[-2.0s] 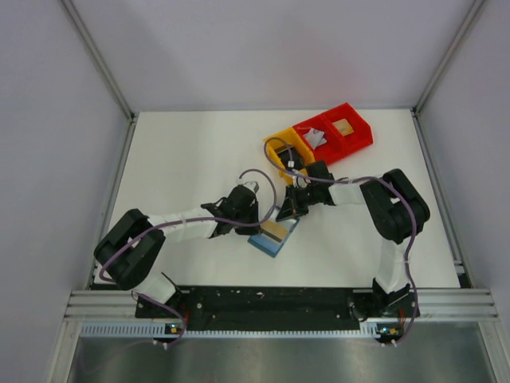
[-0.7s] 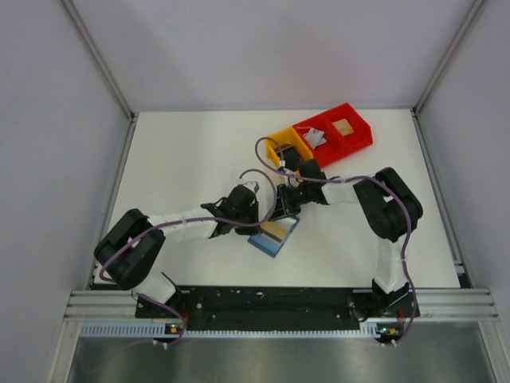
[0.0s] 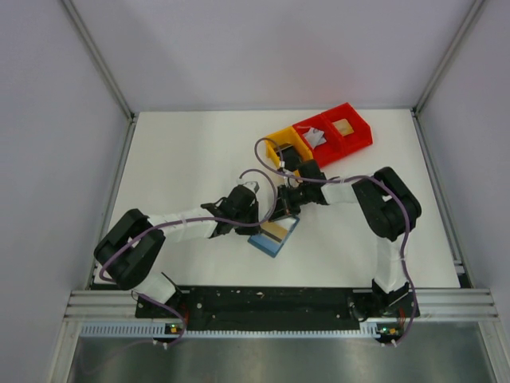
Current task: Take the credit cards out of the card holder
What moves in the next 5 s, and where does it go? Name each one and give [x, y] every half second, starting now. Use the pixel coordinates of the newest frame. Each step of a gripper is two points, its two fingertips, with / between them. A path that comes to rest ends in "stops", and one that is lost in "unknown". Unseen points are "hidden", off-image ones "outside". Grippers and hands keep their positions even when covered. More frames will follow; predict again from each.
gold credit card: [274, 231] [274, 231] [274, 231] [274, 231] [274, 231] [274, 231] [274, 230] [274, 226] [274, 221] [274, 222] [274, 216]
robot's right gripper: [269, 221]/[269, 221] [270, 218]/[270, 218] [268, 221]/[269, 222] [270, 219]/[270, 219] [270, 217]/[272, 217] [272, 220]/[273, 220] [272, 221]/[273, 221] [273, 220]/[273, 220] [270, 211]/[270, 211] [271, 216]/[272, 215] [272, 208]/[272, 208]

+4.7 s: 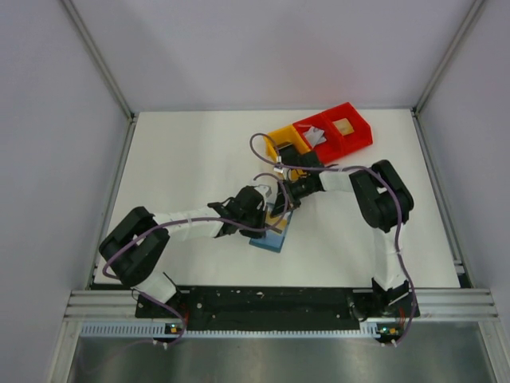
gold credit card: [274, 223] [274, 210] [273, 197] [272, 199] [271, 200] [265, 195] [267, 190] [272, 191] [280, 184] [303, 161] [343, 124]
robot's left gripper: [265, 236]/[265, 236] [260, 242]/[260, 242] [234, 209]/[249, 205] [248, 204]/[256, 195] [261, 200]/[261, 200] [251, 200]/[251, 200] [257, 193]/[257, 193] [263, 194]/[263, 194] [266, 195]/[265, 194] [254, 203]/[254, 197] [221, 193]/[237, 187]
robot's right gripper: [271, 216]/[271, 216] [274, 192]/[274, 192] [271, 192]/[271, 192] [265, 206]/[265, 206] [262, 206]/[262, 206] [278, 195]/[300, 180] [278, 202]/[290, 198] [280, 195]/[284, 194] [283, 187]/[283, 187] [310, 162]/[310, 162] [349, 123]/[349, 123]

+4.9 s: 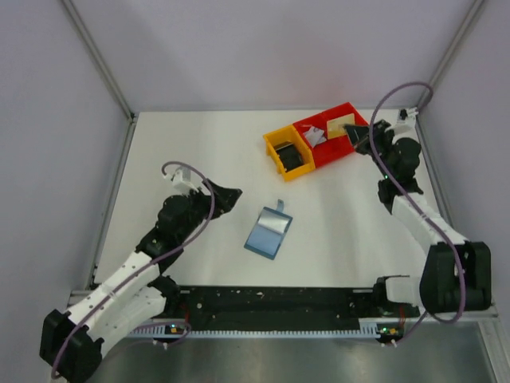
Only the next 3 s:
gold credit card: [341, 126] [355, 113] [346, 124] stops
robot's left gripper: [225, 197]/[239, 190] [189, 187]/[215, 184] [163, 193]/[192, 189] [156, 192]/[186, 187] [144, 195]/[174, 187] [127, 200]/[156, 188] [127, 203]/[155, 190]
robot's right gripper: [346, 125]/[346, 125] [359, 111]/[359, 111] [350, 122]/[350, 122] [346, 116]/[355, 120] [370, 85]/[395, 88] [409, 131]/[446, 137] [405, 174]/[439, 185]

